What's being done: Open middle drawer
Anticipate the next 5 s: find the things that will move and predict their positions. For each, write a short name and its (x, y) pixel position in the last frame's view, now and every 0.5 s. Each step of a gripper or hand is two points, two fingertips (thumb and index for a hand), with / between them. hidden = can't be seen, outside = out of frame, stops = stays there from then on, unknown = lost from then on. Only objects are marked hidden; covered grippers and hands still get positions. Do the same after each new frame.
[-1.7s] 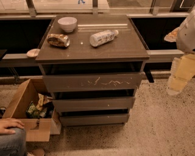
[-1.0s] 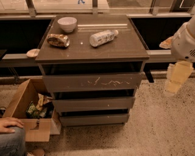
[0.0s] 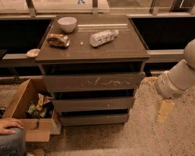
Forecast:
robot gripper: (144, 79)/(160, 123) (138, 86)/(154, 127) (131, 93)/(149, 132) (124, 101)/(141, 135) (120, 104)/(135, 135) (117, 103)/(131, 133) (116, 97)/(127, 126) (112, 94)/(122, 122) (109, 94)/(118, 121) (107, 95)/(115, 121) (106, 96)/(112, 118)

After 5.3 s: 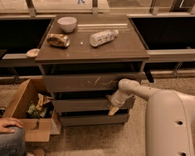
grey drawer: (94, 101) (94, 103) (94, 106) (94, 106) (94, 106) (94, 107) (94, 107) (94, 107) (94, 109) (95, 112) (95, 114)
robot gripper: (106, 96)/(109, 115) (106, 100)/(108, 114) (107, 105)/(108, 113) (107, 105)/(109, 114) (108, 105)/(109, 115) (107, 102)/(114, 124) (108, 101)/(116, 127) (108, 105)/(117, 132) (108, 110)/(115, 129) (109, 115)/(113, 127) (111, 119)/(114, 128)

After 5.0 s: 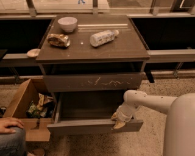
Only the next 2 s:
robot gripper: (111, 119)/(114, 128) (111, 120)/(113, 129) (110, 120)/(112, 130) (110, 119)/(115, 133) (108, 114)/(121, 140)
human hand: (16, 132)/(24, 128) (15, 131)/(23, 128) (14, 128)/(22, 124) (9, 119)/(16, 115) (6, 115)/(12, 111)

